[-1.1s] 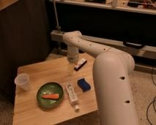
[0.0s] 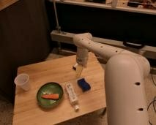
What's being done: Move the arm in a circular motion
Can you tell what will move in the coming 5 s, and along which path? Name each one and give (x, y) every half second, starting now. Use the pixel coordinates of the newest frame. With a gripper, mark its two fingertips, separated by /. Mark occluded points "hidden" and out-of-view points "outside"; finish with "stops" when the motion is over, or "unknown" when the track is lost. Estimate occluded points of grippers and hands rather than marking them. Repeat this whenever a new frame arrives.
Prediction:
robot's right gripper: (77, 77)/(83, 68) (78, 76)/(85, 67) (84, 77)/(91, 68) (93, 79)/(101, 70) (109, 87)/(119, 78) (116, 100)/(124, 86) (99, 109)/(105, 90) (76, 114)/(79, 92) (61, 103)/(64, 84) (66, 85)/(70, 71) (74, 73)/(80, 61)

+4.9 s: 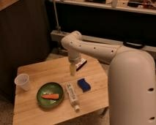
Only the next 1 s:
robot's right gripper: (72, 74)/(78, 62) (87, 72)/(94, 61) (102, 79)/(111, 68)

